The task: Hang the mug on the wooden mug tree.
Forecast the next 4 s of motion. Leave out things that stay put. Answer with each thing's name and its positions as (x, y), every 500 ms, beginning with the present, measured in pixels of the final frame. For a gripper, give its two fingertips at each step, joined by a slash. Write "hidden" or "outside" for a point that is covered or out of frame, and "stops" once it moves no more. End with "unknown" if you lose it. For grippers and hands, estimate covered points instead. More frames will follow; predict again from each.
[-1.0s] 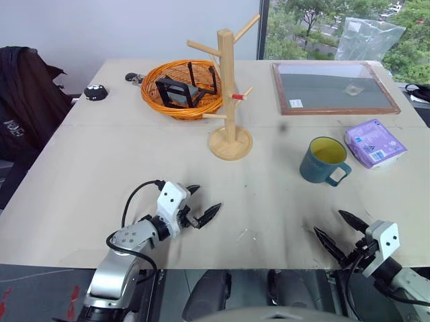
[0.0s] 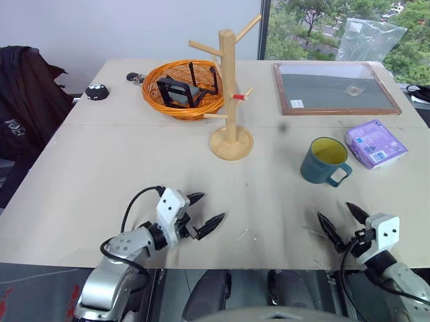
teal mug with yellow interior: (324, 161) (323, 160) (322, 161) (323, 167) (294, 143) (240, 125) (228, 115) (238, 118) (235, 120)
left gripper: (205, 194)/(225, 213) (236, 188)/(248, 221) (245, 173)/(258, 206) (250, 163)/(265, 197) (219, 146)/(239, 174) (175, 134)/(199, 156) (173, 126)/(197, 148) (179, 128)/(201, 150) (190, 143)/(211, 167)
right gripper: (317, 212)/(346, 202) (326, 183)/(346, 180) (329, 176)/(344, 173) (338, 174)/(347, 171) (312, 139)/(316, 131) (256, 112)/(259, 105) (242, 102)/(246, 95) (236, 108)/(246, 90) (272, 131)/(289, 107)

